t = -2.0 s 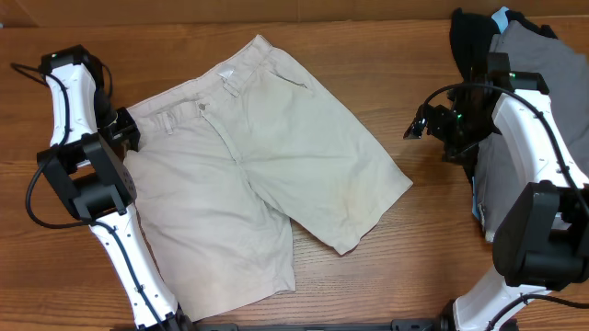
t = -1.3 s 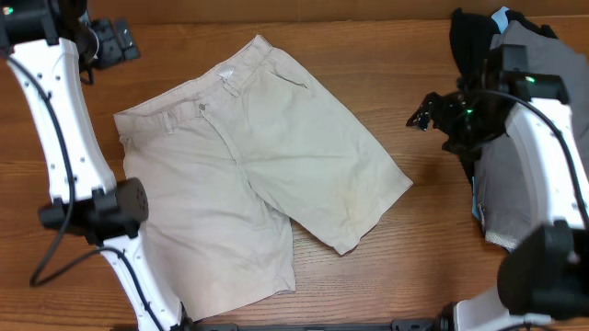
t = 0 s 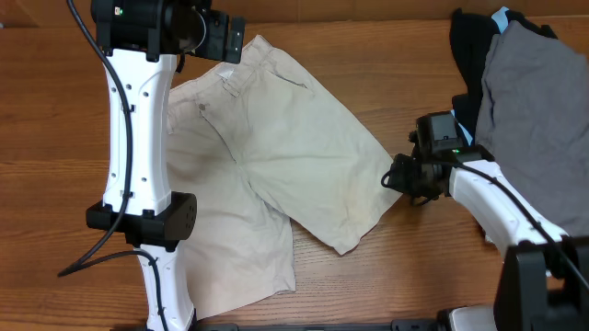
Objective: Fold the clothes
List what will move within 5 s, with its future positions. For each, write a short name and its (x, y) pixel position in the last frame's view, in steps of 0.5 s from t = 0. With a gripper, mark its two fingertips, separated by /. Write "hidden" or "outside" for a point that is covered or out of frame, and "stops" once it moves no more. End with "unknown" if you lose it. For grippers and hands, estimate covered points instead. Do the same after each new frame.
beige shorts: (250, 175) (251, 174) (261, 170) (272, 166) (282, 163) (282, 163) (282, 163) (279, 163) (264, 164) (249, 165) (241, 165)
robot's left gripper: (183, 34)/(237, 42) (183, 30)/(237, 38) (193, 38)/(243, 46) (217, 25)/(261, 33) (232, 54)/(269, 61) (236, 44)/(269, 50) (249, 47)/(259, 49) (245, 55)/(245, 55) (168, 71)/(168, 71) (124, 99)/(166, 90) (93, 55)/(146, 41)
robot's right gripper: (394, 183)/(394, 183) (389, 186)/(389, 186) (406, 135)/(406, 135) (423, 107)/(427, 110) (444, 92)/(476, 108) (429, 76)/(461, 89) (420, 75)/(451, 88) (417, 75)/(449, 87) (387, 86)/(419, 95) (361, 101)/(396, 111) (328, 140)/(350, 142)

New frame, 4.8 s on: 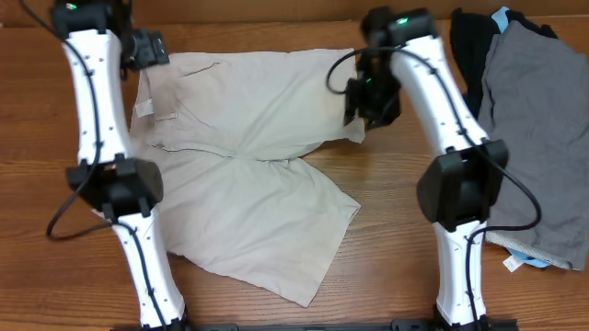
beige shorts: (241, 165) (241, 165) (241, 165) (241, 165) (246, 166) (254, 167) stops
robot's left gripper: (114, 69)/(159, 57) (82, 55)/(139, 42) (80, 52)/(139, 38) (99, 61)/(154, 49) (110, 57)/(166, 47) (109, 58)/(166, 50) (121, 72)/(175, 65) (148, 84)/(196, 81) (163, 134)/(206, 131) (166, 154)/(205, 146) (179, 154)/(186, 153)
robot's right gripper: (343, 127)/(364, 130) (318, 149)/(344, 149) (326, 198)/(365, 199) (335, 204)/(365, 207) (347, 208)/(347, 208) (373, 199)/(373, 199) (375, 197)/(376, 197) (365, 194)/(390, 201) (362, 178)/(395, 187) stops

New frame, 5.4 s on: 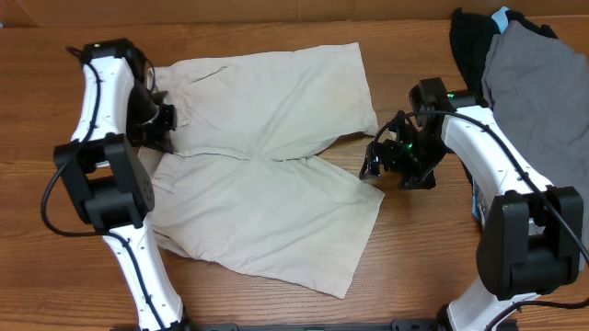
beige shorts: (253, 167) (239, 168) (226, 171) (226, 171) (226, 171) (230, 170) (260, 168) stops
robot's left gripper: (170, 152)/(171, 152) (139, 155)/(139, 155) (101, 189)/(144, 174) (87, 97)/(135, 76) (98, 76)/(148, 58) (99, 74)/(149, 56) (113, 61)/(163, 46) (119, 61)/(170, 48) (122, 85)/(173, 73) stops
robot's right gripper: (361, 177)/(398, 186) (361, 177)/(398, 186) (361, 174)/(398, 183) (344, 139)/(347, 139) (324, 150)/(324, 150) (352, 141)/(352, 141) (388, 126)/(388, 126) (395, 123)/(408, 129) (388, 140)/(412, 150) (365, 188)/(389, 195) (368, 189)/(375, 191)

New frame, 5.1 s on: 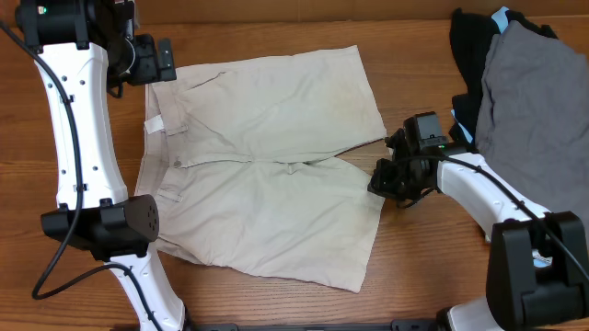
beige shorts: (260, 168) (260, 168) (263, 168) (270, 166) stops
robot's left gripper: (120, 84)/(172, 74) (120, 85)/(172, 74) (120, 85)/(172, 75) (120, 85)/(172, 75) (108, 82)/(162, 71) (85, 118)/(147, 97) (123, 221)/(161, 183) (154, 253)/(181, 216) (173, 239)/(176, 234) stops
robot's right gripper: (370, 189)/(373, 190) (374, 194)/(376, 194) (381, 182)/(384, 182) (406, 172)/(409, 173) (416, 153)/(435, 162) (437, 169)/(472, 186) (438, 197)/(481, 231) (411, 222)/(446, 251) (392, 231)/(426, 254) (356, 258)/(388, 276) (361, 271)/(383, 285)

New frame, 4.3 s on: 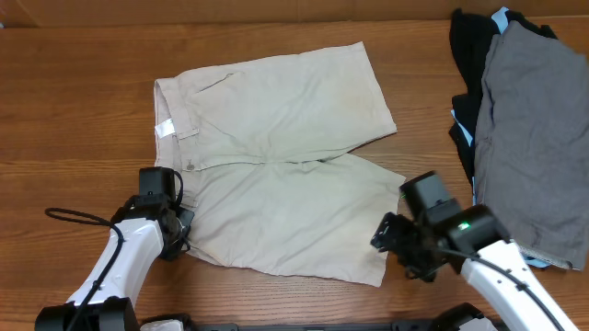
beige shorts: (273, 165) (273, 165) (273, 165) (276, 165) (282, 156) (287, 151) (289, 146) (278, 135) (271, 123) (267, 115) (267, 115)
robot's left gripper: (175, 236)/(175, 235) (175, 236)/(175, 235) (175, 236)/(175, 236) (181, 236)/(182, 236) (181, 209)/(181, 209) (172, 218)/(172, 218) (159, 183)/(160, 183) (157, 132)/(157, 132) (150, 104)/(160, 92) (135, 96)/(167, 67) (131, 106)/(172, 92)
robot's right gripper: (374, 242)/(406, 263) (361, 274)/(393, 293) (369, 276)/(370, 277) (378, 277)/(379, 277) (398, 238)/(398, 238) (432, 211)/(432, 212) (407, 124)/(407, 124) (381, 79)/(381, 79) (374, 78)/(374, 78) (365, 72)/(401, 83) (365, 91)/(395, 95)

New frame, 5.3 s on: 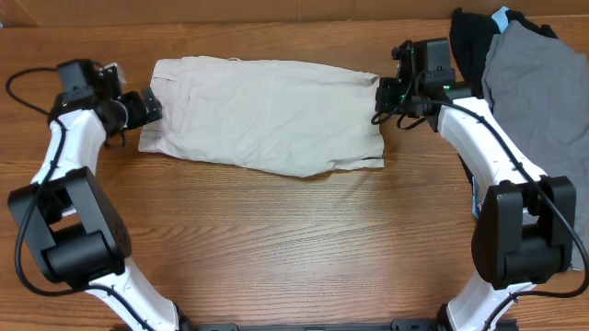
beige shorts: (267, 115) (267, 115) (267, 115) (270, 117) (272, 121) (267, 129) (262, 136) (275, 141) (291, 145) (299, 148) (300, 149)
robot's left gripper: (125, 120)/(161, 106) (145, 116)/(178, 108) (150, 119)/(181, 111) (182, 110)/(183, 110) (175, 123)/(177, 122) (155, 98)/(157, 98) (192, 96)/(193, 96) (224, 89)/(225, 89) (301, 101)/(302, 101) (305, 126)/(337, 129) (298, 109)/(340, 117)
robot's right gripper: (377, 97)/(378, 97) (372, 109)/(374, 109) (372, 110)/(374, 110) (372, 111)/(374, 111) (371, 115)/(371, 115) (359, 130)/(359, 130) (348, 141)/(348, 141) (347, 150)/(347, 150) (346, 153)/(347, 153) (353, 152)/(353, 152) (412, 79)/(422, 84)

